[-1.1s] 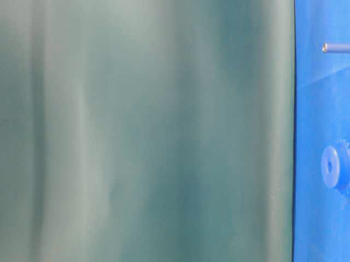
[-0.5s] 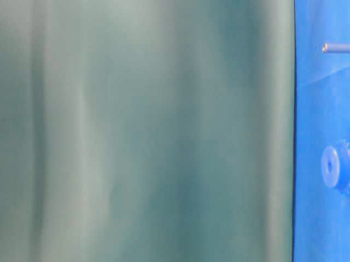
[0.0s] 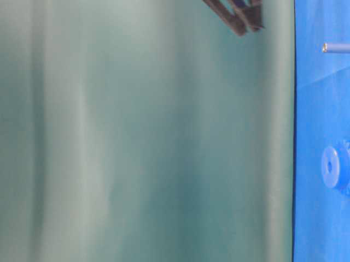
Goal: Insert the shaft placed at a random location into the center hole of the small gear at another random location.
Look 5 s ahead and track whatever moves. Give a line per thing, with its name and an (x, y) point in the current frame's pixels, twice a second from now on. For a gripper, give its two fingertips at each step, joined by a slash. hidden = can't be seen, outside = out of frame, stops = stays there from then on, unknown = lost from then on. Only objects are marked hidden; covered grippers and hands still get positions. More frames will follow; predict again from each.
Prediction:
light blue shaft: (345, 48) (345, 48) (345, 48) (334, 49) (302, 53) (280, 78) (274, 134) (279, 166) (293, 166) (306, 166) (275, 166)
black robot gripper: (258, 29)/(242, 34) (316, 46)/(295, 46) (337, 53)/(321, 52) (320, 54)/(313, 54) (287, 57)/(282, 57) (266, 82)/(262, 81) (261, 138)/(258, 137) (265, 171)/(262, 170) (280, 172)/(276, 170) (293, 172)/(289, 171) (262, 172)/(258, 170)

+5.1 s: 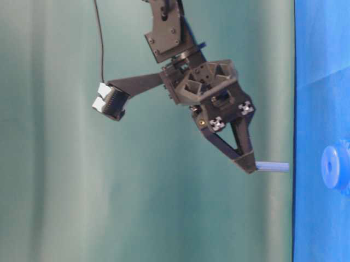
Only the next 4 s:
light blue shaft: (266, 166) (298, 165) (317, 168) (331, 167) (343, 165) stops
black robot gripper: (253, 171)/(249, 170) (284, 172)/(280, 170) (303, 174)/(298, 172) (318, 173)/(313, 170) (329, 171)/(323, 169) (324, 172)/(318, 169) (302, 173)/(296, 170) (281, 175)/(273, 171) (264, 176)/(256, 172)

